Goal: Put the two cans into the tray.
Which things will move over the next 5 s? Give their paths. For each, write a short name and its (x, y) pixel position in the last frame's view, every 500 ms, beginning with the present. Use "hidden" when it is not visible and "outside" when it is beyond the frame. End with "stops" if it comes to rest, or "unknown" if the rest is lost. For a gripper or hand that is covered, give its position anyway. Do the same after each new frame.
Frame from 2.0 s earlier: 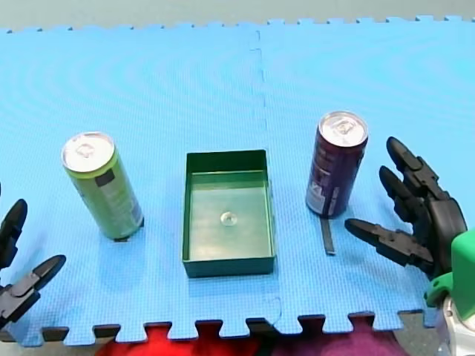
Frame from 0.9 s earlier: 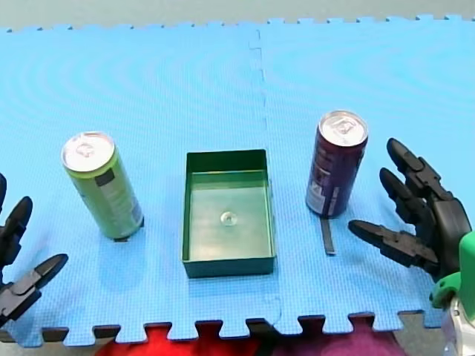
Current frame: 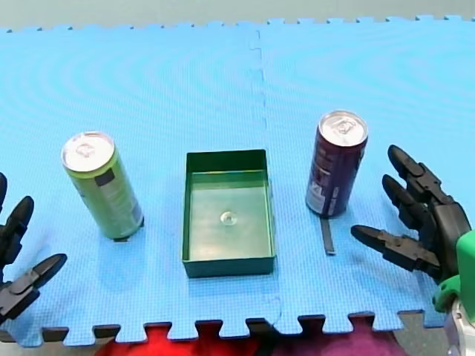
robot's right hand: (372, 204) (371, 204) (360, 197) (358, 194) (355, 190) (350, 185) (343, 179) (341, 178) (335, 177) (331, 175) (327, 174)

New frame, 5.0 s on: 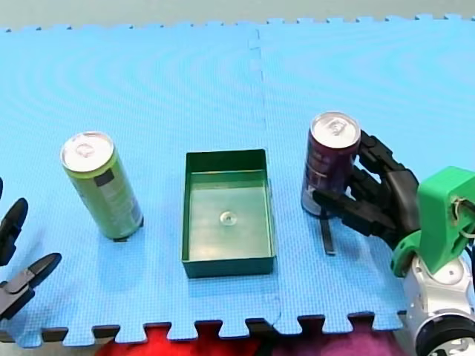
purple can: (330, 164) (330, 164) (330, 164) (330, 164) (330, 163) (325, 162) (319, 159) (317, 160) (323, 165) (328, 168) (332, 165)
robot's left hand: (31, 228) (31, 229) (30, 229) (28, 227) (28, 226) (28, 227) (28, 230) (27, 231) (27, 232) (24, 232) (22, 232)
robot's right hand: (327, 174) (325, 171) (321, 173) (321, 176) (320, 176) (316, 170) (313, 166) (312, 166) (303, 171) (308, 181) (311, 175)

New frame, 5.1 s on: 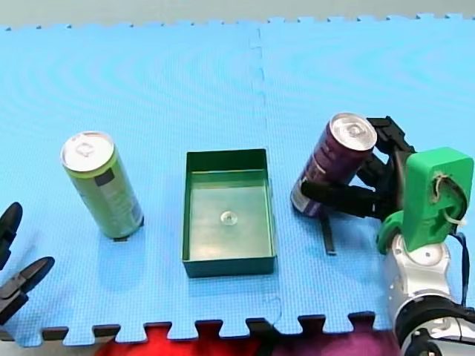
purple can: (333, 164) (335, 152) (331, 134) (328, 115) (307, 106) (282, 104) (252, 106) (238, 124) (233, 138) (235, 140) (239, 139)
robot's left hand: (22, 232) (23, 230) (28, 229) (31, 229) (34, 230) (35, 229) (37, 228) (38, 228) (37, 229) stops
robot's right hand: (310, 173) (309, 157) (309, 138) (304, 128) (279, 118) (260, 116) (231, 123) (212, 138) (216, 153) (218, 156) (223, 155)

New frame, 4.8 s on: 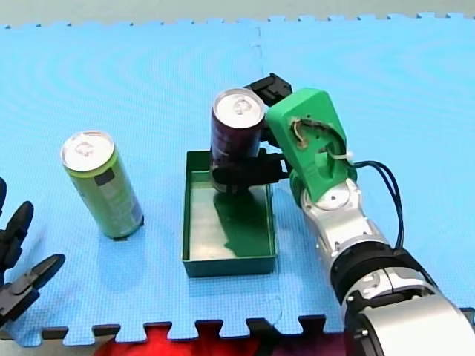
purple can: (237, 139) (245, 138) (249, 138) (250, 143) (250, 149) (249, 152) (248, 153) (247, 149) stops
robot's right hand: (220, 155) (227, 153) (232, 152) (235, 158) (237, 165) (237, 169) (236, 170) (234, 161) (237, 156) (237, 155) (238, 161)

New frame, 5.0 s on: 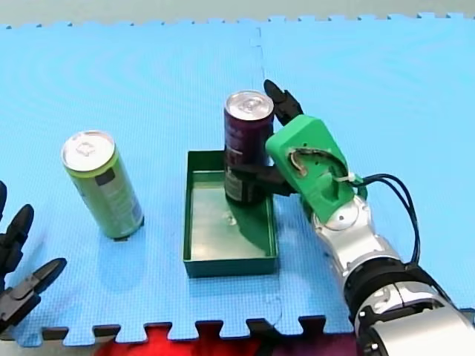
robot's left hand: (36, 233) (36, 233) (36, 234) (35, 234) (35, 234) (35, 234) (32, 233) (29, 232) (24, 228) (38, 216) (46, 209)
robot's right hand: (237, 160) (239, 157) (239, 157) (244, 159) (247, 161) (257, 158) (288, 152) (318, 159) (335, 172) (329, 176) (330, 176)

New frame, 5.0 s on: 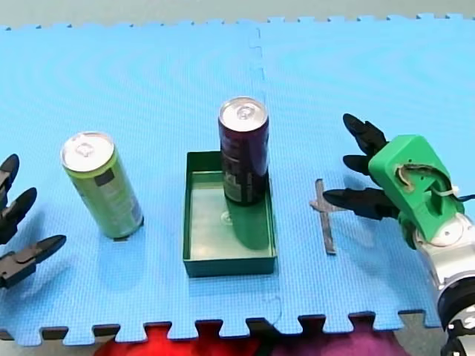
robot's left hand: (47, 209) (56, 209) (66, 203) (69, 196) (73, 189) (65, 184) (64, 186) (69, 191) (67, 190) (65, 190) (69, 193)

